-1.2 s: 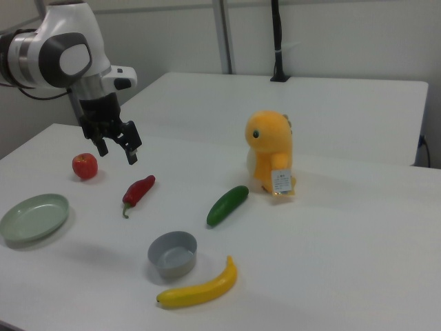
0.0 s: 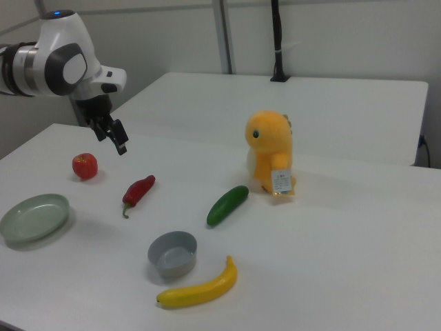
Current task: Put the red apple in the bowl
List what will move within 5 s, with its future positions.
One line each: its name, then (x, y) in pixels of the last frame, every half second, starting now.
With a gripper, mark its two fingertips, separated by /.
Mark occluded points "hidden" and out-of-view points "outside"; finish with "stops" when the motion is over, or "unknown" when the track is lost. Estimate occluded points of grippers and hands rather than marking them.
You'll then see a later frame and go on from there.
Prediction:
red apple: (85, 166) (85, 166) (85, 166) (85, 166) (85, 166) (90, 163) (94, 159) (103, 156) (119, 154) (133, 161) (145, 186)
gripper: (122, 153)/(103, 140) (106, 139)/(88, 125) (90, 138)/(70, 126) (88, 152)/(67, 144) (94, 157)/(73, 151) (97, 164)/(76, 160) (96, 165)/(80, 162) (113, 147)/(97, 144) (125, 141)/(109, 139) (144, 158)/(129, 157) (151, 177)/(130, 178)

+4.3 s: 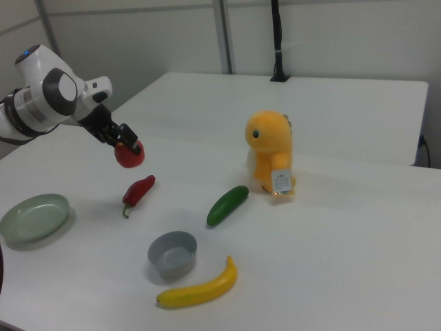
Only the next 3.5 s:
red apple: (130, 153) (141, 178) (152, 203) (164, 228) (165, 238) (166, 243) (166, 246) (166, 249)
gripper: (138, 151)/(122, 150) (146, 174)/(126, 174) (160, 194)/(138, 195) (178, 223)/(153, 227) (179, 231)/(151, 235) (182, 225)/(147, 230) (174, 195)/(146, 190) (155, 157)/(130, 148)

